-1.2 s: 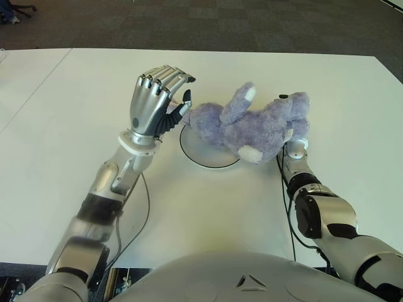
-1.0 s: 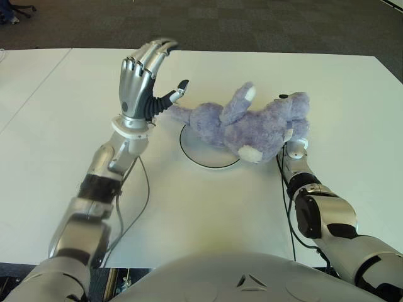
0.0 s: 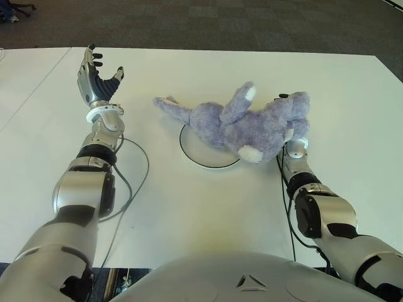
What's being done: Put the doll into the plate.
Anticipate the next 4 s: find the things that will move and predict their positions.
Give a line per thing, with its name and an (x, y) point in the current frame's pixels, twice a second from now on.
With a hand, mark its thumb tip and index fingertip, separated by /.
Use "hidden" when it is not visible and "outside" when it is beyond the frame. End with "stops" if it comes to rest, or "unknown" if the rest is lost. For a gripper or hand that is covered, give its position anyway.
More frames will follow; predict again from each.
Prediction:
left robot hand: (121, 68)/(93, 45) (135, 82)/(105, 69) (148, 92)/(123, 87) (161, 94)/(143, 88) (170, 96)/(156, 87) (172, 97)/(160, 88) (174, 98)/(163, 89) (172, 98)/(161, 89) (171, 98)/(159, 89)

